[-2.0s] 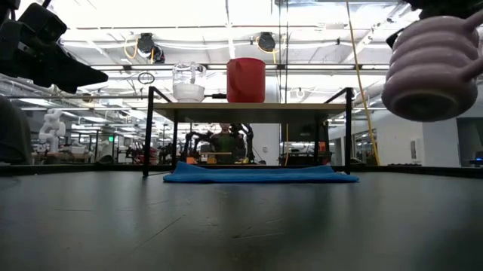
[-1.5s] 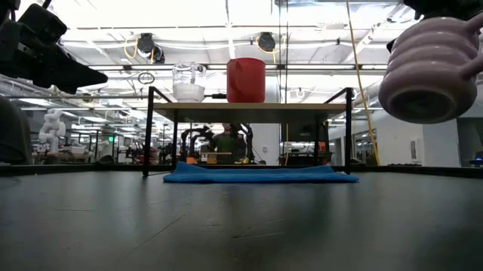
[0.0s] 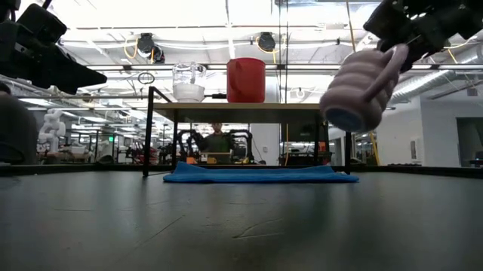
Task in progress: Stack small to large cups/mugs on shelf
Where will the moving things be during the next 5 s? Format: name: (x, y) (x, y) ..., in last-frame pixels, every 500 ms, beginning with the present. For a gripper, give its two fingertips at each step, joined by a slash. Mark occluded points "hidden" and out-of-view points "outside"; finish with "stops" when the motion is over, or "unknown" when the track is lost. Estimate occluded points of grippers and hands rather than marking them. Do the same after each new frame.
pink ribbed mug: (361, 90) (340, 54) (314, 52) (304, 61) (297, 63) (300, 70) (303, 72) (304, 77) (300, 77) stops
right gripper: (378, 66)/(373, 66) (359, 35)/(354, 35) (328, 35)/(324, 35) (314, 43)/(310, 44) (305, 46)/(301, 46) (305, 53)/(301, 54) (307, 56)/(303, 56) (306, 61)/(302, 62) (303, 61)/(298, 62) stops

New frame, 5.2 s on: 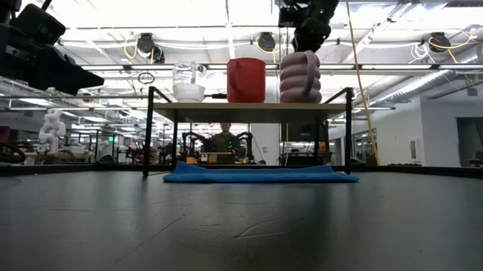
right gripper: (301, 57)/(294, 62) (295, 51)/(291, 57) (297, 47)/(294, 50) outside outside outside (406, 14)/(395, 24) (415, 18)/(404, 27) (408, 14)/(401, 20) (383, 35)/(379, 39) (374, 57)/(372, 60)

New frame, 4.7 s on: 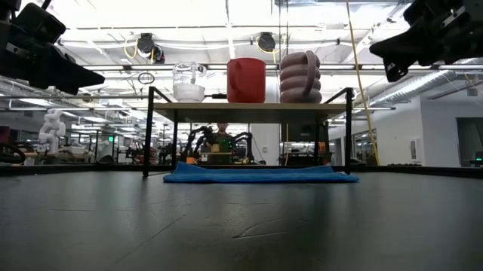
left gripper: (103, 78)/(103, 81) (103, 78)/(104, 81) (107, 77)/(108, 80) (117, 73)/(120, 78) (105, 68)/(119, 79) (93, 62)/(119, 80) (83, 58)/(118, 81) (82, 62)/(118, 86) stops
right gripper: (372, 47)/(370, 50) (376, 60)/(373, 63) (380, 59)/(377, 63) (393, 55)/(385, 60) (402, 55)/(384, 64) (410, 55)/(383, 69) (417, 55)/(383, 73) stops

